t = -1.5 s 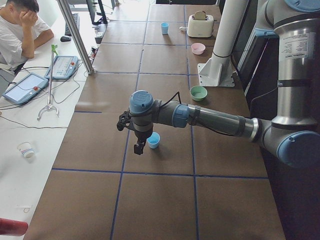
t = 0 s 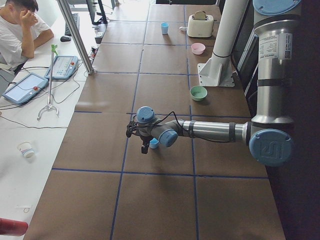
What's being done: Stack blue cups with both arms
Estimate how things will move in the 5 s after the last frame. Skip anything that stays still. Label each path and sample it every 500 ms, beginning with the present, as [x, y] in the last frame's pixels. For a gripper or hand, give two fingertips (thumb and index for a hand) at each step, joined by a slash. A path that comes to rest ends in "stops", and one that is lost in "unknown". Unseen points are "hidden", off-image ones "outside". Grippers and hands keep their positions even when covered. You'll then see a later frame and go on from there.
light blue cup: [154, 140] [154, 140] [149, 128] [144, 114] [148, 86] [154, 70] stops
person's hand: [22, 14]/[29, 10] [22, 14]/[28, 10] [22, 14]/[28, 11] [22, 14]/[28, 11] [22, 14]/[27, 11] [22, 14]/[28, 11] [22, 14]/[28, 11] [22, 14]/[28, 11] [21, 15]/[26, 11] [16, 15]/[16, 10] [12, 15]/[7, 9]
robot's left gripper: [146, 152]/[150, 138] [149, 152]/[152, 141] [150, 144]/[150, 144] [143, 121]/[143, 120] [146, 90]/[146, 89] [155, 71]/[155, 71] [156, 73]/[156, 70] [154, 74]/[155, 66] [149, 88]/[153, 79] [136, 127]/[144, 115] [151, 172]/[159, 155]

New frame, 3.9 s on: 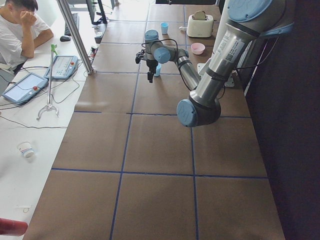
light blue cup: [165, 28] [165, 28] [165, 28] [165, 28] [165, 28] [165, 28] [165, 28] [162, 29] [160, 30] [158, 40] [156, 50]
person's hand: [22, 14]/[27, 11] [17, 15]/[18, 10] [12, 15]/[8, 9] [11, 16]/[5, 11] [10, 16]/[3, 12] stops
robot's left gripper: [151, 83]/[155, 75] [136, 117]/[144, 107] [147, 166]/[155, 150] [157, 177]/[164, 159] [158, 177]/[165, 159] [158, 177]/[165, 159] [157, 177]/[164, 159] [157, 177]/[164, 159] [157, 176]/[164, 158] stops
robot's right gripper: [169, 7]/[167, 3] [168, 7]/[166, 3] [166, 8]/[165, 5] [165, 17]/[164, 14] [165, 22]/[164, 18] [163, 27]/[163, 23] [164, 30]/[163, 27] [164, 30]/[163, 29] [160, 31]/[160, 31] [153, 42]/[154, 42] [157, 52]/[157, 52]

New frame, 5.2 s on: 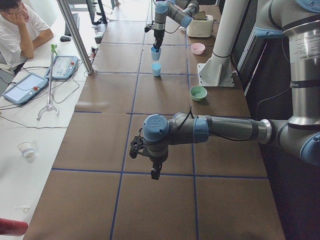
light blue cup: [156, 53] [157, 62] [157, 67] stops
person's hand: [10, 17]/[2, 13] [10, 17]/[2, 13] [10, 17]/[2, 13] [10, 17]/[2, 13] [10, 17]/[2, 13] [10, 17]/[4, 13] [12, 17]/[8, 12] [14, 17]/[12, 12] [16, 17]/[16, 12] [19, 18]/[20, 12] [21, 18]/[24, 12]
robot's right gripper: [157, 55]/[157, 55] [157, 60]/[157, 60] [158, 62]/[160, 60] [155, 60]/[158, 54] [151, 39]/[151, 34] [156, 14]/[154, 10] [165, 5]/[163, 2] [168, 5]/[167, 1] stops

